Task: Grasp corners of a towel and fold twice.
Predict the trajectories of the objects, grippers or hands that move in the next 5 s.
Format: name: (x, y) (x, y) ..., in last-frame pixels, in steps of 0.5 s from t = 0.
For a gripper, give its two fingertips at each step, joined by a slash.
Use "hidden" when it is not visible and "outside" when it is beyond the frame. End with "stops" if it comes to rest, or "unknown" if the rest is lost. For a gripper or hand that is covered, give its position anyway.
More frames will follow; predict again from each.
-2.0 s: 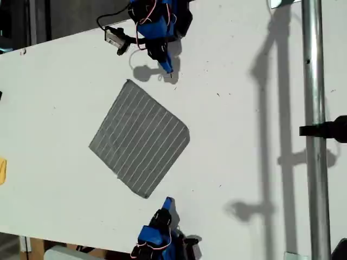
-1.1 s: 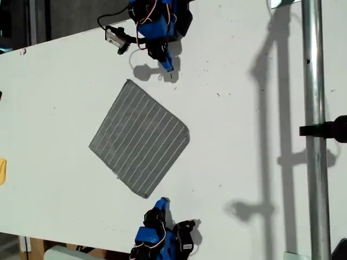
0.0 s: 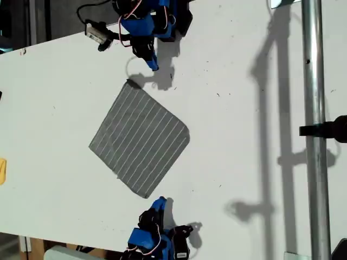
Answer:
robot's left gripper: (163, 198)/(163, 198) (166, 192)/(166, 192) (168, 185)/(168, 185) (169, 182)/(169, 182) (168, 179)/(168, 179) (166, 173)/(166, 173) (166, 171)/(166, 171) (168, 159)/(168, 159) (170, 144)/(176, 132) (174, 136)/(179, 126) (176, 133)/(179, 126)
robot's right gripper: (155, 70)/(155, 70) (125, 73)/(125, 73) (110, 73)/(110, 67) (113, 76)/(109, 59) (120, 77)/(115, 59) (124, 80)/(119, 64) (127, 83)/(127, 81) (128, 85)/(128, 85) (129, 87)/(129, 87) stops

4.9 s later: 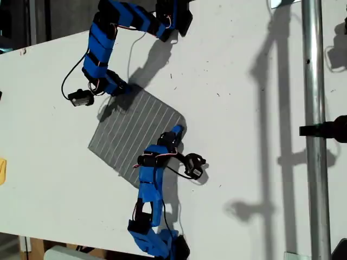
gray striped towel: (138, 136) (138, 137) (139, 144) (147, 149) (152, 150) (152, 149) (152, 151) (150, 153) (151, 153) stops
robot's left gripper: (176, 133)/(179, 126) (176, 137)/(177, 135) (181, 156)/(181, 155) (179, 183)/(179, 183) (176, 192)/(176, 192) (180, 173)/(181, 169) (196, 165)/(199, 158) (193, 171)/(193, 171) (190, 181)/(190, 180) (180, 193)/(183, 181) (186, 183)/(189, 172)
robot's right gripper: (129, 90)/(129, 90) (128, 90)/(128, 90) (125, 95)/(125, 95) (148, 104)/(147, 103) (167, 107)/(167, 107) (163, 107)/(163, 106) (162, 108)/(162, 108) (162, 110)/(162, 110) (173, 109)/(172, 109) stops

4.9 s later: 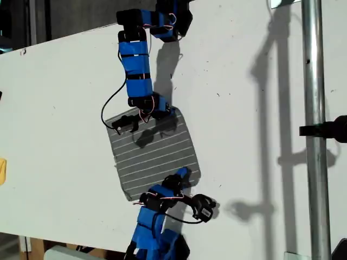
gray striped towel: (153, 153) (155, 152) (157, 151) (168, 148) (157, 147) (143, 147) (141, 147) (142, 146) (141, 142) (141, 140) (141, 139)
robot's left gripper: (183, 183)/(187, 172) (193, 180)/(195, 173) (195, 180)/(195, 179) (199, 188)/(199, 188) (178, 188)/(178, 188) (137, 186)/(137, 186) (139, 185)/(139, 185) (153, 187)/(153, 187) (149, 194)/(149, 189) (148, 207)/(146, 200) (168, 201)/(168, 201)
robot's right gripper: (170, 109)/(170, 109) (170, 109)/(170, 109) (169, 111)/(169, 110) (191, 105)/(191, 105) (168, 109)/(168, 109) (119, 112)/(119, 112) (131, 106)/(131, 106) (147, 109)/(146, 108) (141, 102)/(140, 99) (136, 81)/(135, 63) (159, 62)/(164, 47)

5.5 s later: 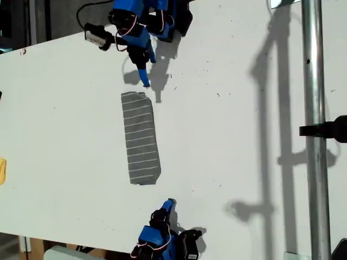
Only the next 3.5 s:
gray striped towel: (140, 139) (140, 139) (142, 148) (145, 143) (151, 128) (157, 118) stops
robot's right gripper: (151, 64)/(156, 44) (133, 83)/(132, 66) (133, 108)/(131, 93) (139, 112)/(138, 110) (151, 70)/(151, 70) (153, 99)/(153, 98) (146, 124)/(145, 110) (123, 103)/(123, 100)

